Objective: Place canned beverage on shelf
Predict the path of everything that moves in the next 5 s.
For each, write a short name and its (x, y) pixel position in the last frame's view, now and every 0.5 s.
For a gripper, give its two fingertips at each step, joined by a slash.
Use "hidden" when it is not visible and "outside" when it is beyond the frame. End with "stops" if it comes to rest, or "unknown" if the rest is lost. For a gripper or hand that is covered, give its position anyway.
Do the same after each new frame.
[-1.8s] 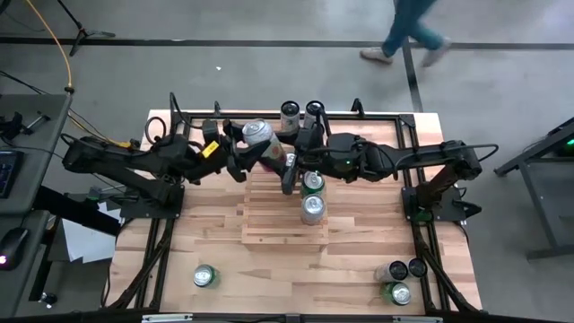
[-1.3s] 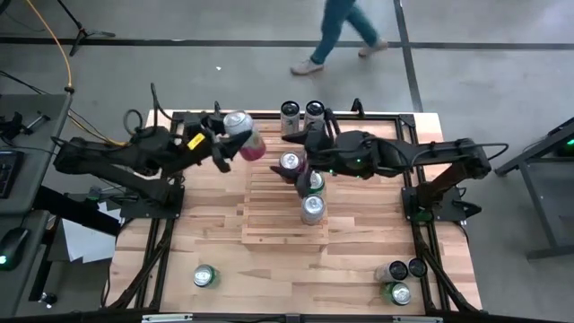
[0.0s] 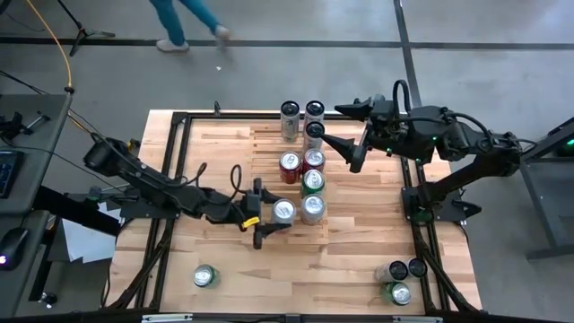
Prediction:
robot's left gripper: (290, 204)/(291, 224) (294, 202)/(295, 226) (295, 197)/(297, 222) (294, 195)/(297, 220) (294, 197)/(297, 222) (295, 198)/(297, 224) (293, 195)/(294, 225) (269, 175)/(270, 207) (255, 158)/(256, 189) (261, 176)/(257, 206) (264, 164)/(261, 190)

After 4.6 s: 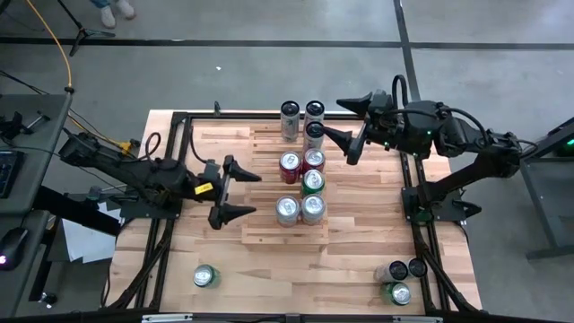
robot's left gripper: (262, 180)/(257, 209) (264, 157)/(261, 181) (261, 125)/(262, 142) (258, 121)/(261, 136) (256, 118)/(260, 130) (259, 124)/(261, 140) (245, 130)/(248, 149) (237, 135)/(242, 154) stops
robot's right gripper: (322, 127)/(335, 102) (322, 132)/(336, 108) (325, 138)/(339, 116) (331, 157)/(343, 134) (343, 175)/(353, 151) (344, 175)/(354, 152) (343, 179)/(354, 159) (340, 193)/(352, 177) (366, 257)/(377, 239) (385, 282)/(405, 266) (388, 281)/(409, 261)

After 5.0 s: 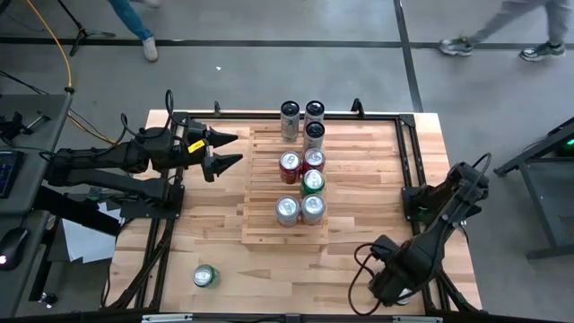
tall white can with black lid: hidden hidden hidden hidden hidden hidden (356, 214) (354, 212) (353, 210) (352, 208) (360, 190)
robot's left gripper: (238, 137)/(243, 155) (238, 137)/(243, 154) (238, 137)/(243, 154) (237, 136)/(241, 154) (213, 117)/(212, 135) (213, 117)/(211, 136) (213, 117)/(211, 136) (214, 119)/(211, 139) (215, 122)/(210, 142) (219, 128)/(213, 148) (238, 139)/(234, 155)
robot's right gripper: (388, 281)/(409, 261) (385, 276)/(401, 256) (385, 281)/(400, 261) (390, 279)/(399, 266) (380, 246)/(385, 232) (364, 223)/(372, 211) (361, 217)/(370, 207) (357, 216)/(368, 207) (356, 215)/(367, 206) (355, 210)/(364, 199) (364, 208)/(368, 194)

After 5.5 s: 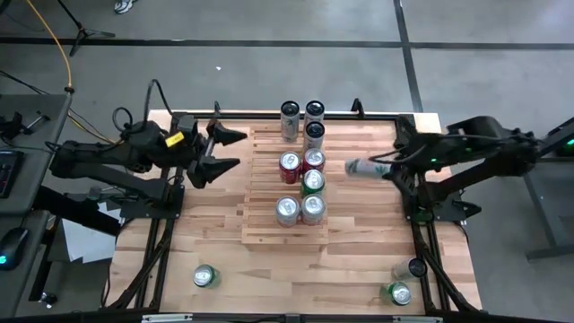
tall white can with black lid: (371, 169) (363, 115) (323, 107) (301, 126) (279, 145) (258, 151) (239, 136) (234, 101) (252, 98) (265, 111) (267, 115)
robot's left gripper: (248, 137)/(241, 161) (233, 107)/(235, 137) (236, 113)/(238, 144) (247, 129)/(246, 158) (262, 140)/(259, 170) (261, 145)/(259, 163) (236, 123)/(238, 139) (229, 98)/(234, 110) (248, 95)/(259, 108) (255, 105)/(268, 121) (255, 104)/(270, 124)
robot's right gripper: (383, 177)/(389, 165) (372, 132)/(383, 121) (340, 127)/(347, 112) (298, 157)/(302, 140) (287, 171)/(288, 153) (287, 172)/(289, 155) (303, 156)/(310, 130) (290, 127)/(301, 106) (271, 101)/(277, 92) (277, 94)/(279, 85) (278, 93)/(280, 87)

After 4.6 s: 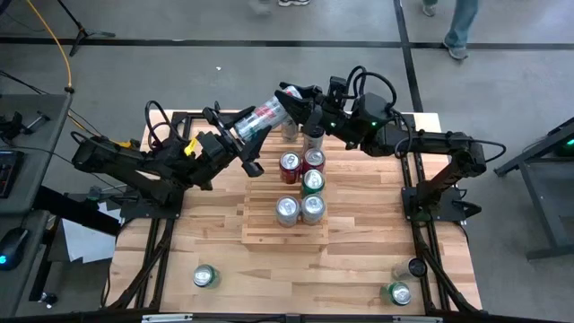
tall white can with black lid: (267, 114) (266, 116) (292, 116) (295, 138) (291, 153) (287, 164) (283, 177) (278, 182) (275, 174) (272, 166) (271, 163)
robot's left gripper: (255, 105)/(269, 121) (253, 103)/(270, 124) (232, 106)/(241, 123) (210, 112)/(205, 127) (220, 117)/(218, 133) (233, 122)/(227, 137) (252, 127)/(246, 140) (262, 152)/(248, 160) (272, 175)/(255, 182) (277, 193)/(260, 198) (280, 188)/(263, 195)
robot's right gripper: (277, 94)/(280, 86) (279, 94)/(282, 87) (307, 88)/(311, 78) (297, 126)/(299, 110) (290, 140)/(291, 122) (283, 155)/(282, 138) (283, 160)/(281, 142) (275, 173)/(269, 155) (275, 163)/(269, 144) (271, 152)/(267, 134) (272, 153)/(267, 134)

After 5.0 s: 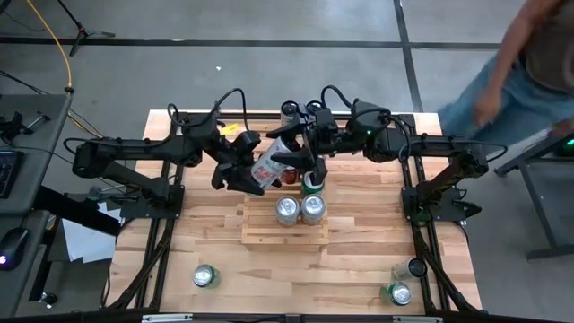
tall white can with black lid: (271, 163) (270, 159) (236, 137) (234, 147) (248, 153) (257, 156) (260, 156) (253, 151) (253, 145) (264, 143) (274, 141)
robot's left gripper: (280, 188)/(263, 195) (278, 179)/(266, 186) (251, 148)/(245, 161) (252, 153)/(254, 167) (264, 154)/(268, 168) (274, 154)/(279, 170) (273, 154)/(279, 171) (247, 150)/(250, 168) (243, 146)/(247, 165) (240, 153)/(245, 170) (227, 120)/(234, 139)
robot's right gripper: (272, 153)/(267, 134) (277, 156)/(270, 133) (300, 131)/(297, 106) (266, 146)/(269, 128) (253, 148)/(259, 131) (253, 159)/(257, 140) (253, 157)/(257, 143) (256, 146)/(260, 133) (257, 140)/(260, 126) (271, 123)/(276, 109) (272, 143)/(277, 129)

